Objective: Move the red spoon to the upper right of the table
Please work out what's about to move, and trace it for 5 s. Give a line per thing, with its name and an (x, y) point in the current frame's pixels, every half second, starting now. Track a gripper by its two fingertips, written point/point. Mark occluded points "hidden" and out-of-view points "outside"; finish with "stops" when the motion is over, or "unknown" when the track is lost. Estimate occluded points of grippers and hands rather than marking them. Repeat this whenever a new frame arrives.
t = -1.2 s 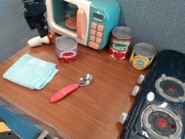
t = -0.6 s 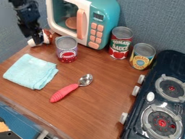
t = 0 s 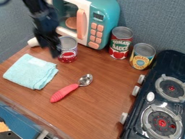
red-handled spoon: (72, 88) (71, 88) (70, 89) (68, 90) (67, 90) (68, 90) (66, 81) (79, 65) (97, 55) (104, 62) (105, 65)
black robot gripper: (55, 57)/(43, 47) (80, 83)/(69, 70) (75, 90)/(64, 76) (69, 97)/(58, 83) (67, 102)/(56, 87) (65, 99)/(58, 91) (61, 89)/(56, 82) (71, 71)/(69, 64) (88, 58)/(89, 51) (95, 63)/(97, 57) (96, 68)/(100, 58)

